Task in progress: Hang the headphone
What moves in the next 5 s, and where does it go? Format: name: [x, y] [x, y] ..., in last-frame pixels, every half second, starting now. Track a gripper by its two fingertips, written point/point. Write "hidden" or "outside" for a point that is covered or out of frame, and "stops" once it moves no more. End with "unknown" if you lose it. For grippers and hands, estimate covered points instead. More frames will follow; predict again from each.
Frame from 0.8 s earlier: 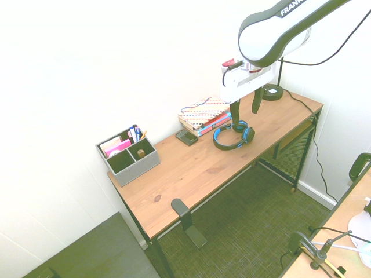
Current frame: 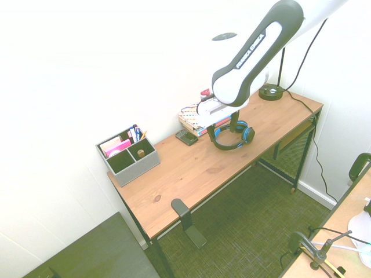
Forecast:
black and blue headphones: [234, 136] [234, 136] [234, 136] [234, 136] [231, 131] [234, 120] [233, 164] [224, 215] [216, 231] [207, 240] [198, 248]
robot gripper: [213, 142]/[232, 131] [207, 148]/[224, 138] [209, 148]/[221, 141] [212, 147]/[219, 143] [213, 142]/[217, 140] [216, 132]/[220, 129] [212, 185]/[217, 182] [203, 231]/[209, 228] [196, 242]/[204, 236] [189, 245]/[201, 235] [181, 247]/[198, 235]

